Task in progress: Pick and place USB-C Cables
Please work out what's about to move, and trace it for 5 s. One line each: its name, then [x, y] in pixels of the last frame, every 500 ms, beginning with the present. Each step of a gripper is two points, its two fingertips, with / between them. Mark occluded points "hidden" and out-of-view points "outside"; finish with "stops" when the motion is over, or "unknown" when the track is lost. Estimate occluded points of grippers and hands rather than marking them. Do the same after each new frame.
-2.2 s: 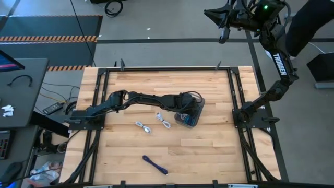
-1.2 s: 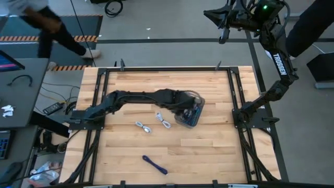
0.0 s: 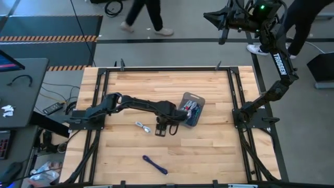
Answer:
white coiled cable: hidden hidden hidden [165, 120] [165, 120] [174, 116] [184, 111] [190, 109] [188, 112] stops
robot's left gripper: [162, 122]/[161, 127] [160, 120]/[159, 126] [166, 119]/[164, 124] [166, 114]/[164, 119] [164, 116]/[162, 121] [163, 117]/[163, 119] [173, 115]/[173, 115] [194, 101]/[195, 101] [196, 107]/[196, 108] [192, 106]/[192, 106] [192, 107]/[192, 107]
robot's right gripper: [204, 15]/[204, 15] [204, 14]/[204, 14] [204, 13]/[204, 13] [204, 13]/[204, 13] [204, 13]/[204, 13] [204, 13]/[204, 13] [204, 13]/[204, 13] [204, 13]/[204, 13] [204, 14]/[204, 14] [204, 16]/[204, 15] [207, 31]/[207, 31]

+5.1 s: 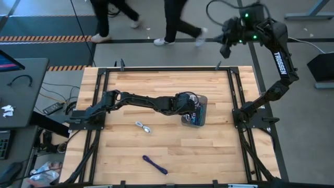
robot's left gripper: [192, 107]/[192, 107] [192, 108]/[192, 108] [192, 108]/[192, 109] [192, 108]/[192, 108] [192, 107]/[192, 108] [192, 107]/[192, 108] [192, 108]/[192, 108] [184, 112]/[185, 112] [184, 109]/[185, 109] stops
robot's right gripper: [213, 40]/[213, 40] [219, 60]/[219, 60] [220, 89]/[220, 89] [218, 91]/[218, 91] [213, 97]/[213, 97] [205, 102]/[205, 102] [202, 102]/[202, 102] [205, 93]/[205, 93] [206, 87]/[206, 87] [206, 81]/[206, 81] [206, 81]/[206, 81]

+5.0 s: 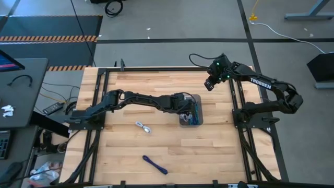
white coiled cable: [143, 127] [143, 127] [143, 127] [143, 127] [143, 127] hidden hidden hidden hidden [181, 99] [184, 104]
robot's left gripper: [185, 108]/[185, 108] [185, 108]/[188, 108] [185, 105]/[187, 106] [169, 115]/[170, 116] [151, 123]/[151, 125] [145, 124]/[145, 129] [146, 127]/[145, 132] [148, 127]/[147, 129] [163, 113]/[163, 115] [187, 95]/[188, 96] [189, 101]/[190, 102]

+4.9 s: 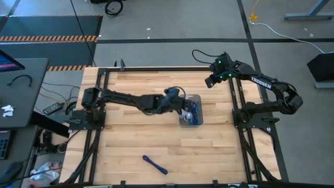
white coiled cable: [183, 103] [185, 108] [186, 109] [186, 110] [186, 111] stops
robot's left gripper: [187, 99]/[188, 99] [189, 107]/[190, 107] [186, 110]/[188, 110] [186, 111]/[187, 111] [188, 109]/[191, 109] [185, 107]/[187, 107] [185, 106]/[189, 107] [190, 106]/[193, 108] [172, 130]/[174, 134] [161, 143]/[159, 148] [156, 161]/[154, 166]

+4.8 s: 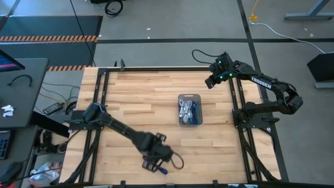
dark blue coiled cable: [155, 164] hidden hidden hidden hidden hidden [195, 106] [194, 106] [194, 105] stops
robot's left gripper: [159, 153]/[157, 158] [153, 166]/[151, 172] [157, 160]/[155, 166] [156, 162]/[154, 169] [157, 157]/[157, 159] [177, 137]/[178, 138] [201, 105]/[202, 105] [199, 113]/[200, 113] [196, 107]/[197, 107] [198, 103]/[199, 103] [193, 101]/[194, 101]

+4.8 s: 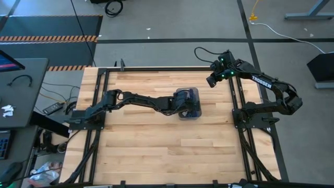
robot's left gripper: [193, 102]/[193, 102] [195, 102]/[195, 102] [194, 103]/[195, 103] [195, 103]/[198, 103] [211, 95]/[212, 96] [200, 68]/[199, 70] [157, 63]/[157, 65] [140, 66]/[140, 68] stops
robot's right gripper: [206, 79]/[206, 79] [206, 78]/[206, 78] [206, 78]/[206, 78] [206, 78]/[206, 78] [206, 81]/[206, 81] [206, 85]/[206, 85] [194, 92]/[194, 92] [190, 104]/[191, 104] [199, 119]/[200, 117] [198, 122]/[198, 118] [194, 121]/[194, 117]

